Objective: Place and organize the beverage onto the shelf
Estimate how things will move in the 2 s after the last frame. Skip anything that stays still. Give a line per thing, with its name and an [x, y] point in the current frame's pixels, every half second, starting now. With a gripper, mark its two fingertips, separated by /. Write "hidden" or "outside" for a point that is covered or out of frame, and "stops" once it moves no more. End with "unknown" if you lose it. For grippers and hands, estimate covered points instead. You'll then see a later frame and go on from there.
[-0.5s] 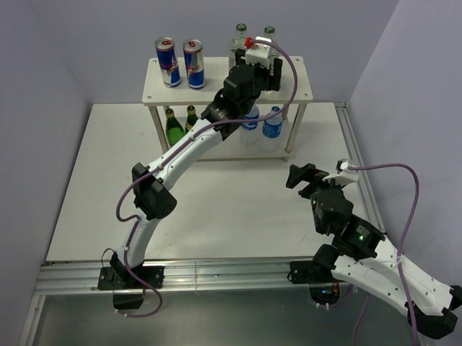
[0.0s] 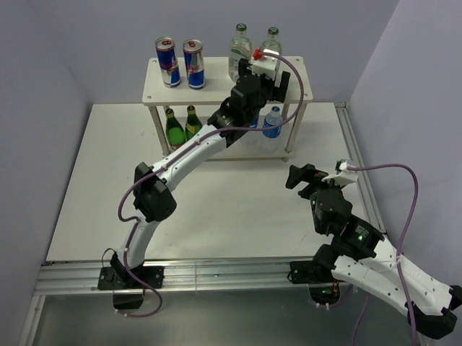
robot's left gripper: [258, 71]/[285, 79] [241, 102]/[270, 110] [172, 170]/[202, 175] [124, 165]/[154, 162] [129, 168]/[159, 166]
robot's right gripper: [291, 166]/[316, 174] [293, 165]/[317, 174] [284, 159]/[309, 163] [309, 147]/[335, 148] [307, 152]/[334, 153]

